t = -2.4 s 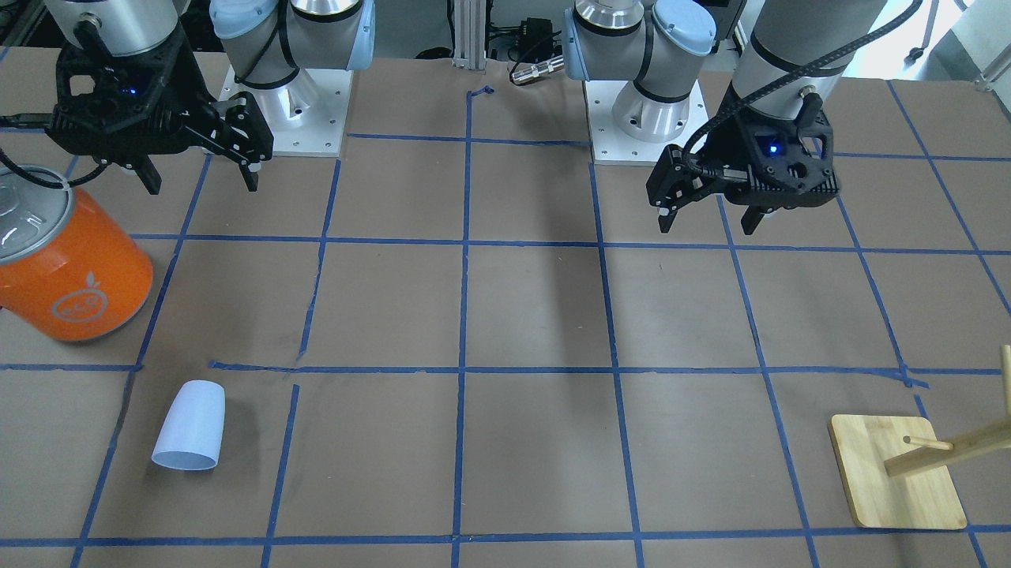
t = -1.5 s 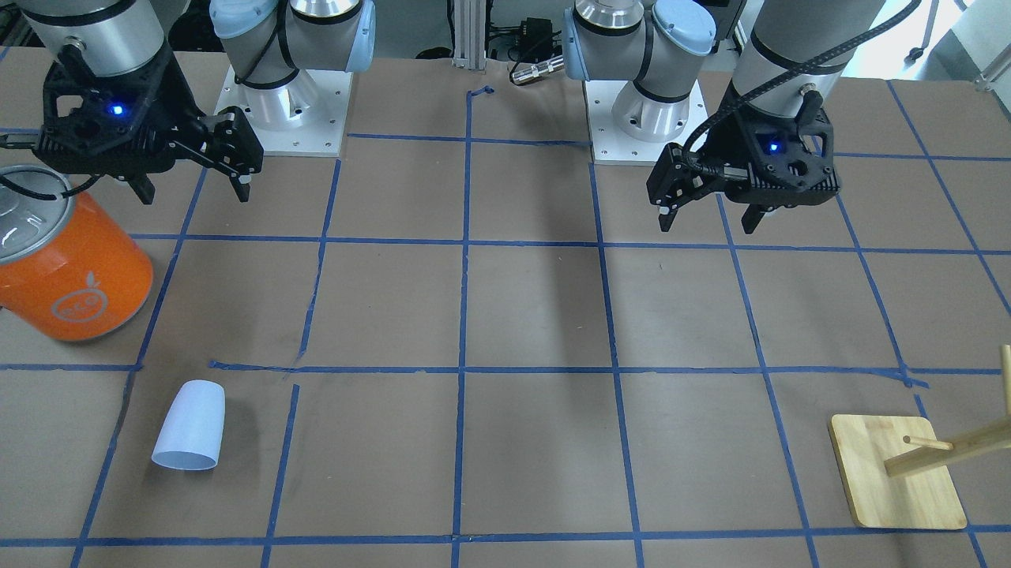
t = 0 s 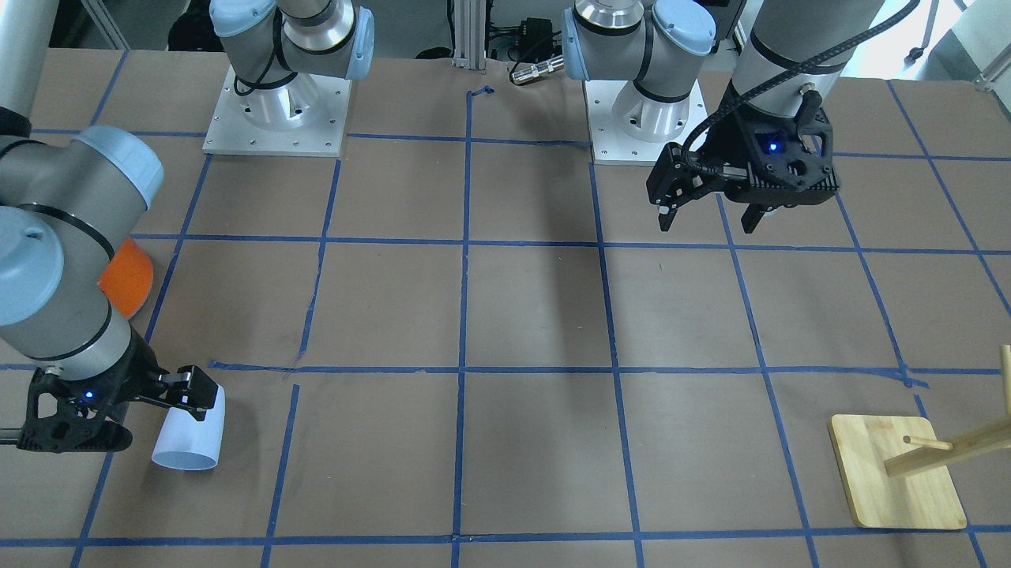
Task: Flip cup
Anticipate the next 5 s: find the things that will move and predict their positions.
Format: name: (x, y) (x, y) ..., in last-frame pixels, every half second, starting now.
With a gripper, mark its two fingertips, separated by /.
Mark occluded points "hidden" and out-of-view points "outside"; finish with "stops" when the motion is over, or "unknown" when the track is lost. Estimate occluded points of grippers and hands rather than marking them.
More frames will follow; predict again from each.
light blue cup: (190, 426) (190, 426) (190, 426) (197, 426) (203, 426) (248, 417) (353, 395) (457, 373) (495, 367) stops
robot's left gripper: (740, 229)/(665, 228) (739, 229)/(664, 228) (738, 229)/(663, 228) (738, 229)/(663, 228) (739, 229)/(664, 228) (751, 228)/(675, 229) (761, 226)/(684, 229) stops
robot's right gripper: (206, 424)/(133, 425) (214, 444)/(145, 444) (220, 448)/(153, 448) (223, 446)/(159, 446) (222, 449)/(163, 450) (312, 421)/(251, 433) (418, 394)/(364, 423) (510, 358)/(481, 399) (529, 343)/(519, 387) (524, 347)/(517, 390) (522, 348)/(516, 391)

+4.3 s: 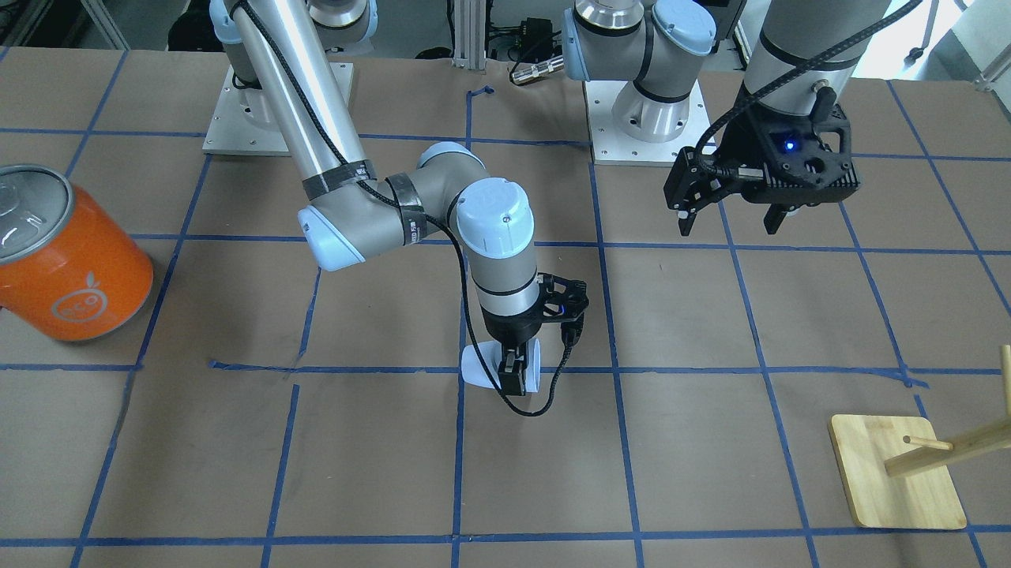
robot's left gripper: (763, 230)/(686, 232) (764, 230)/(686, 233) (762, 232)/(685, 234) (762, 237)/(685, 240) (753, 251)/(679, 254) (670, 322)/(606, 318) (612, 363)/(557, 358) (580, 368)/(529, 363) (554, 372)/(504, 365) (533, 374)/(486, 367) (513, 377)/(496, 375)
robot's right gripper: (525, 347)/(518, 390) (522, 348)/(517, 390) (522, 345)/(514, 394) (500, 328)/(484, 381) (389, 292)/(336, 344) (310, 213)/(229, 244) (271, 182)/(182, 192) (247, 188)/(158, 184) (246, 192)/(157, 187) stops

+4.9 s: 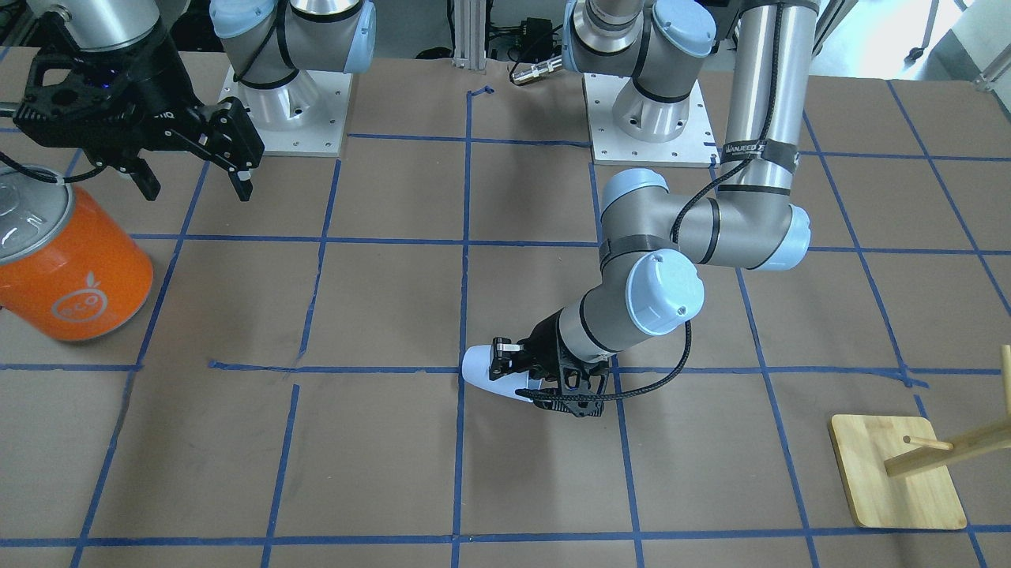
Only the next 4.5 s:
light blue cup: (499, 372) (537, 391) (579, 411) (648, 437) (703, 456) (736, 463) (725, 457) stops
robot's left gripper: (515, 377)/(494, 374) (526, 387)/(511, 386) (560, 411)/(556, 411) (628, 439)/(623, 438) (694, 464)/(689, 463) (715, 465)/(710, 464) (707, 465)/(702, 465) (716, 458)/(683, 454) (754, 404)/(682, 397) (764, 283)/(689, 284)

